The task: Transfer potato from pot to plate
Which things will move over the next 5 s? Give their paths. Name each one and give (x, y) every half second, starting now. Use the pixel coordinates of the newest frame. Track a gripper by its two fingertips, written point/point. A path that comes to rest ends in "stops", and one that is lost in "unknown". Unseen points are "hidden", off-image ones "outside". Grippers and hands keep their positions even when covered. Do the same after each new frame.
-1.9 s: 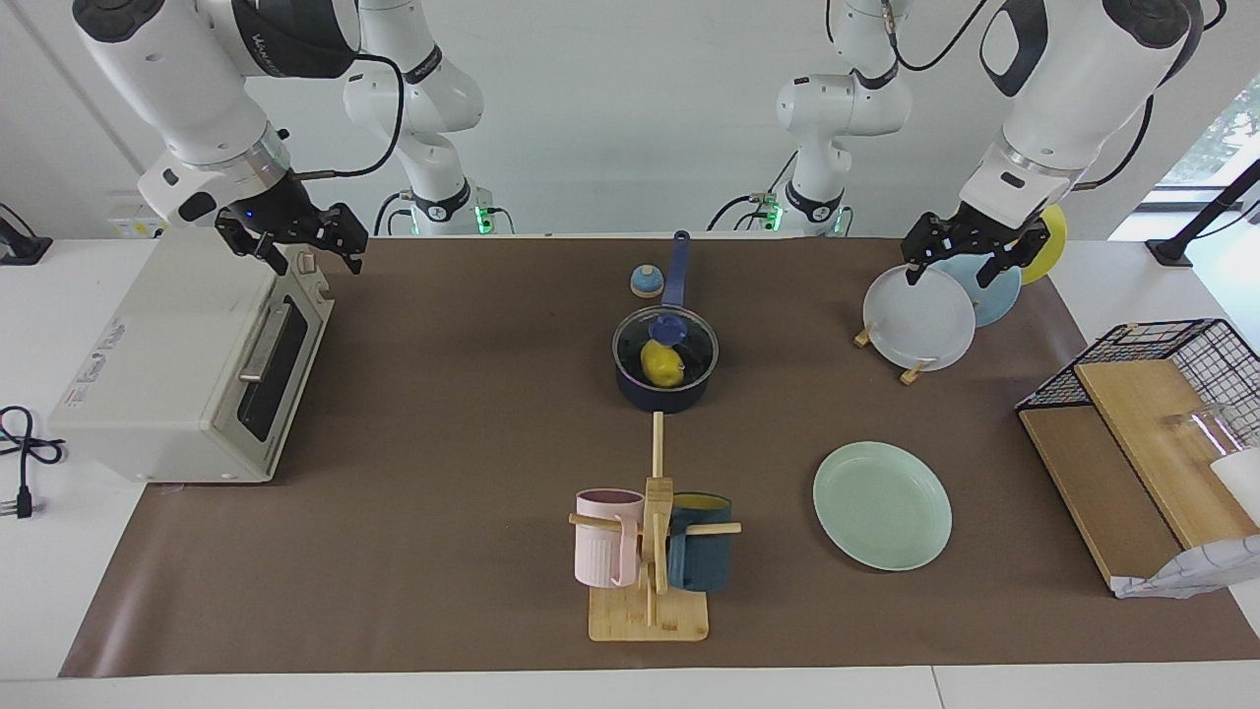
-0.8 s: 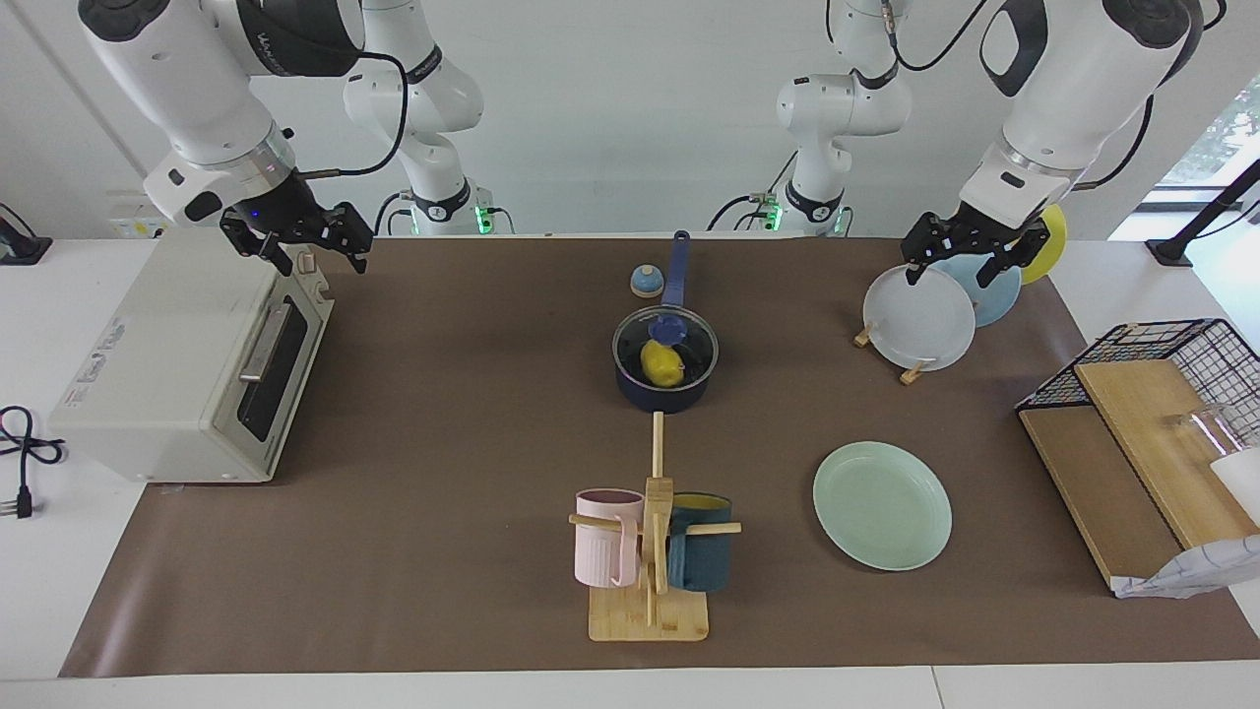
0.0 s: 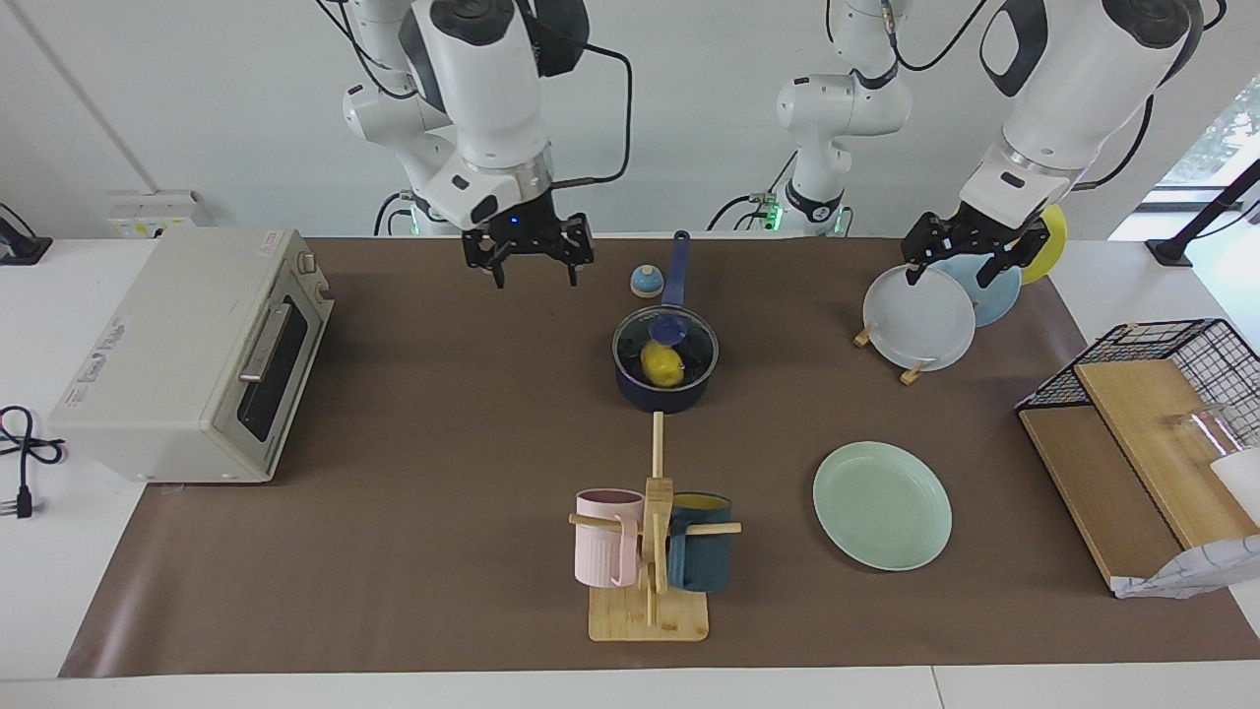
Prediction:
glass lid with blue knob: (665, 349) (665, 349) (665, 349) (665, 349) (665, 349) (665, 349) (665, 349) (661, 350) (645, 355) (587, 374) (485, 400)
robot's left gripper: (915, 280)/(981, 281) (915, 280)/(981, 281) (915, 280)/(981, 281) (915, 280)/(981, 281) (915, 280)/(981, 281) (915, 280)/(981, 281) (915, 280)/(981, 281) (915, 280)/(981, 281) (913, 280)/(979, 282) (868, 288)/(934, 288) (759, 293)/(822, 292)
robot's right gripper: (504, 284)/(571, 282) (616, 312)/(680, 312) (652, 333)/(710, 335) (650, 337)/(704, 339) (645, 335)/(698, 336) (644, 335)/(693, 336) (647, 337)/(686, 337) (644, 339)/(683, 339) (622, 348)/(661, 347) (576, 364)/(616, 359) (466, 399)/(510, 389)

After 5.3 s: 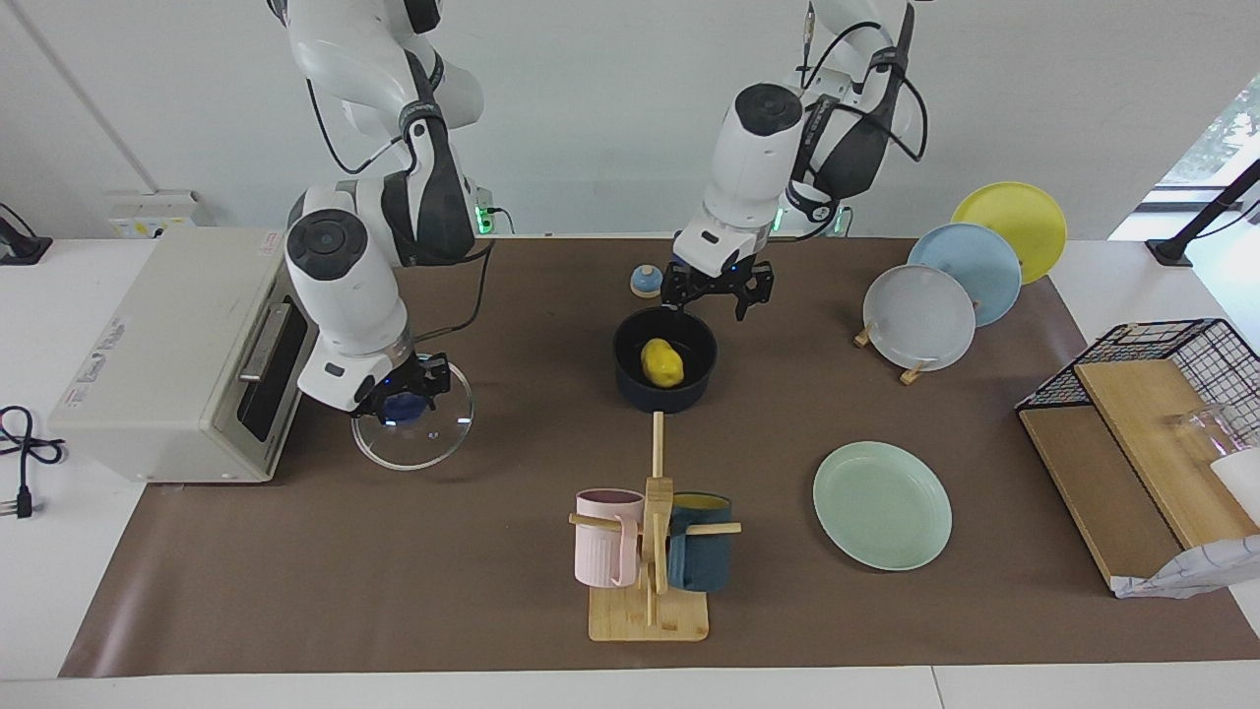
glass lid with blue knob: (412, 416) (390, 441) stops
yellow potato: (661, 362) (661, 362) (661, 362) (661, 362) (661, 362) (661, 362) (665, 360) (684, 355) (765, 375) (867, 441) (909, 510)
robot's left gripper: (681, 318)/(738, 316) (643, 351)/(696, 349) (635, 359)/(686, 355) (630, 356)/(680, 351) (632, 359)/(681, 353) (638, 361)/(671, 357) (639, 362)/(672, 358) (652, 347)/(686, 342) (733, 360)/(771, 355) (856, 432)/(896, 430) (885, 497)/(924, 497)
robot's right gripper: (387, 418)/(431, 406) (365, 445)/(407, 431) (360, 441)/(400, 427) (352, 438)/(409, 418) (323, 387)/(389, 373) (293, 288)/(365, 283) (277, 272)/(349, 269) (280, 269)/(350, 266) (267, 265)/(336, 264) stops

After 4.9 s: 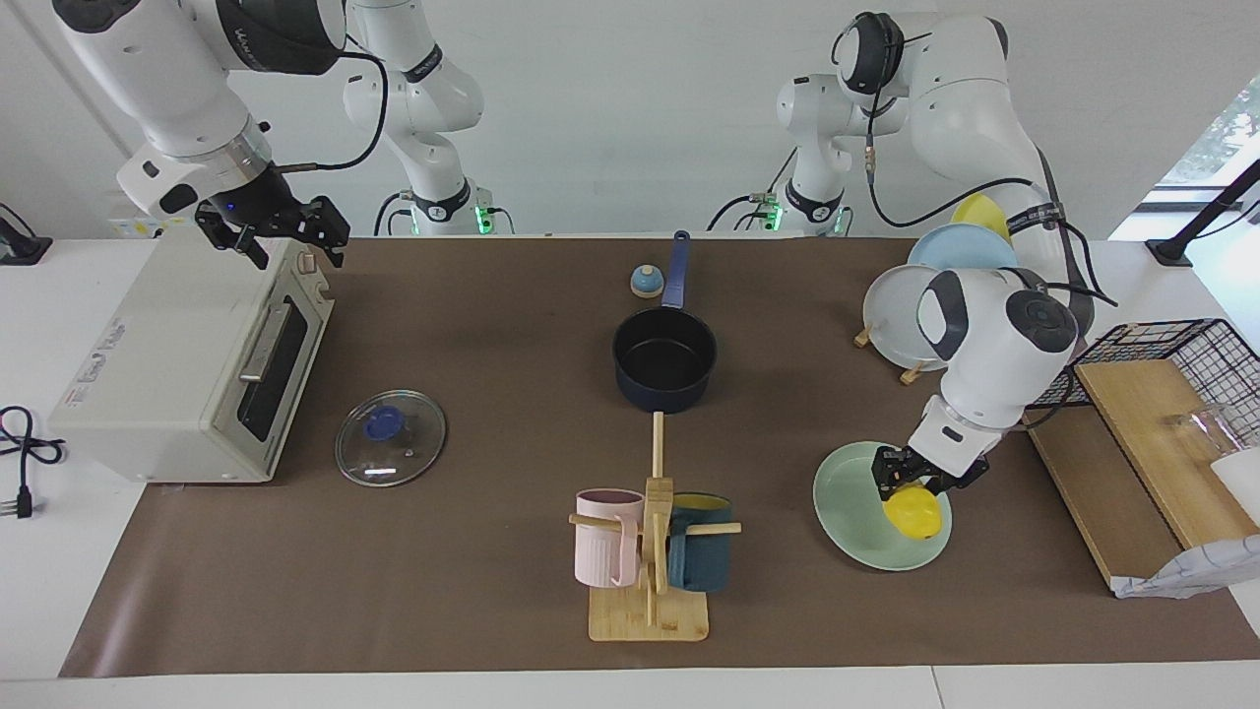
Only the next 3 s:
robot's left gripper: (886, 495)/(925, 496) (875, 494)/(912, 495) (879, 491)/(924, 492) (907, 465)/(965, 466) (947, 375)/(1011, 374) (945, 263)/(1011, 261) (930, 268)/(994, 267)

